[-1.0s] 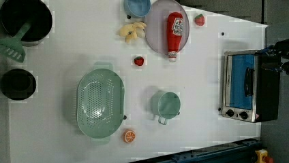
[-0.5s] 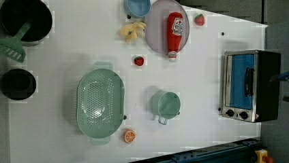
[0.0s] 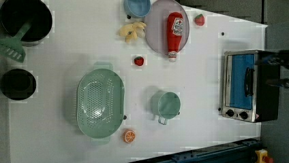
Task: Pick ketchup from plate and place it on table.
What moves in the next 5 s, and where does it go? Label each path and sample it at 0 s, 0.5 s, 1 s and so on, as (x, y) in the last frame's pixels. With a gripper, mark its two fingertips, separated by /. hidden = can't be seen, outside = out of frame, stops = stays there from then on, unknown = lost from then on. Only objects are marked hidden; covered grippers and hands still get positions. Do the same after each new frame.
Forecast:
red plush ketchup bottle: (174, 35) (174, 35) (174, 35) (174, 35) (174, 34) (174, 33) (175, 32) (175, 31) (201, 29) (245, 30) (251, 53)
black robot gripper: (255, 63)/(266, 82) (215, 61)/(230, 74) (196, 54)/(212, 61) (182, 45)/(198, 50) (175, 41)/(189, 45) (171, 38)/(184, 42) (170, 38)/(182, 41) (169, 37)/(180, 40) (195, 34)/(206, 38) (238, 35)/(250, 40) (244, 56)/(255, 62)

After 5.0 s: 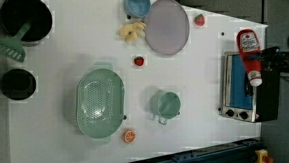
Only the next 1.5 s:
red plush ketchup bottle: (251, 55) (223, 73) (204, 84) (189, 90)
black robot gripper: (244, 58)/(255, 63) (216, 77)/(227, 82) (197, 87)/(209, 91) (190, 86)/(203, 95)

